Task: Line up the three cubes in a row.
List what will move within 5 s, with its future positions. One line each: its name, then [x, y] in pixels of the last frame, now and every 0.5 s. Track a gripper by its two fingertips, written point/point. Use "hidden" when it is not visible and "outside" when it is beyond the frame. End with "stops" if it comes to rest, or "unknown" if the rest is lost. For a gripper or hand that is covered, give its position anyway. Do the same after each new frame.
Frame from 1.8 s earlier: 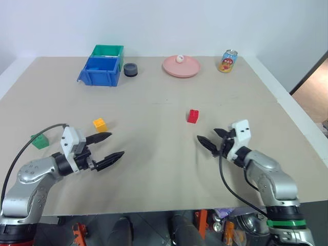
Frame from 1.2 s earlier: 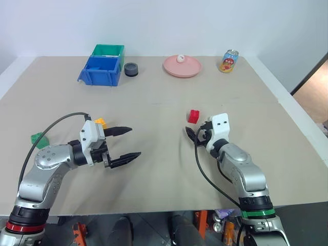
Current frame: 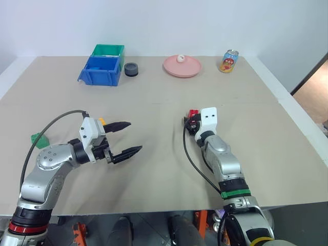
red cube: [194, 116] [189, 121] [181, 139] [176, 156] [189, 152] [186, 160] [184, 164] [187, 165] stops
left gripper: [131, 124]/[142, 147] [126, 125]/[136, 148] [121, 130]/[130, 153] [123, 133]/[131, 157] [122, 133]/[130, 157] [119, 131]/[127, 155] [119, 130]/[127, 154] [113, 136]/[123, 156] [93, 135]/[108, 142] [69, 147]/[91, 143] [41, 150]/[65, 143]
right gripper: [184, 117]/[200, 116] [185, 125]/[195, 121] [179, 145]/[184, 134] [175, 162]/[178, 149] [188, 159]/[191, 146] [185, 167]/[188, 153] [184, 179]/[183, 155] [202, 157]/[199, 134] [191, 137]/[190, 116] [174, 140]/[175, 119] [170, 145]/[171, 123]

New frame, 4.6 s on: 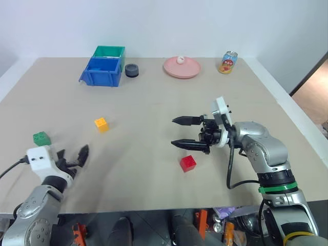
green cube: [40, 140] [40, 140] [42, 139] [44, 138] [76, 137] [108, 136] [139, 157] [143, 164] [148, 166] [149, 169] [148, 170]
left gripper: [65, 150]/[87, 145] [35, 150]/[59, 143] [35, 142]/[57, 137] [37, 137]/[52, 133] [71, 135]/[85, 136] [105, 132]/[118, 138] [140, 150]/[148, 163] [145, 157]/[151, 172] [150, 159]/[156, 174] [152, 162]/[156, 177] [151, 161]/[155, 178]
right gripper: [171, 142]/[172, 120] [170, 146]/[171, 124] [169, 147]/[171, 125] [169, 149]/[172, 127] [180, 145]/[182, 123] [191, 140]/[193, 119] [193, 146]/[195, 124] [201, 158]/[203, 135] [209, 164]/[211, 141] [208, 162]/[209, 137] [206, 161]/[208, 137]

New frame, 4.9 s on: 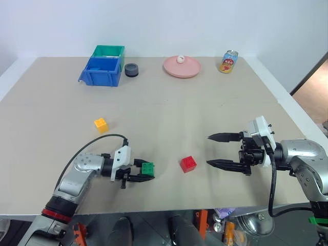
yellow cube: [100, 126] [100, 126] [100, 126] [100, 126] [100, 126] [100, 126] [101, 125] [104, 125] [111, 135] [118, 156] [122, 168]
left gripper: [150, 162]/[155, 177] [155, 157]/[156, 181] [145, 141]/[151, 164] [94, 131]/[110, 136] [88, 129]/[107, 131] [94, 127]/[114, 130] [95, 123]/[113, 125] [98, 123]/[115, 124] [108, 131]/[123, 137] [125, 150]/[129, 163] [130, 161]/[134, 175]
right gripper: [206, 161]/[208, 137] [206, 160]/[208, 137] [207, 155]/[209, 132] [199, 156]/[199, 131] [197, 156]/[197, 132] [197, 157]/[198, 133] [197, 157]/[198, 134] [197, 156]/[199, 132] [197, 155]/[199, 130] [200, 155]/[201, 130] [202, 158]/[202, 133]

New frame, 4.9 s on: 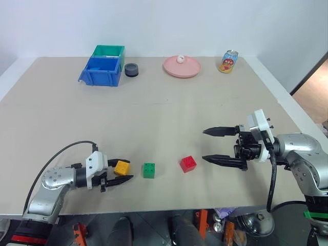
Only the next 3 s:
left gripper: [130, 161]/[134, 176] [128, 160]/[133, 173] [127, 159]/[132, 172] [127, 163]/[132, 176] [125, 161]/[131, 175] [122, 153]/[131, 169] [121, 149]/[132, 167]
right gripper: [202, 157]/[202, 132] [203, 163]/[202, 137] [202, 166]/[201, 138] [202, 166]/[201, 138] [202, 165]/[201, 138] [203, 163]/[202, 136] [202, 161]/[201, 135]

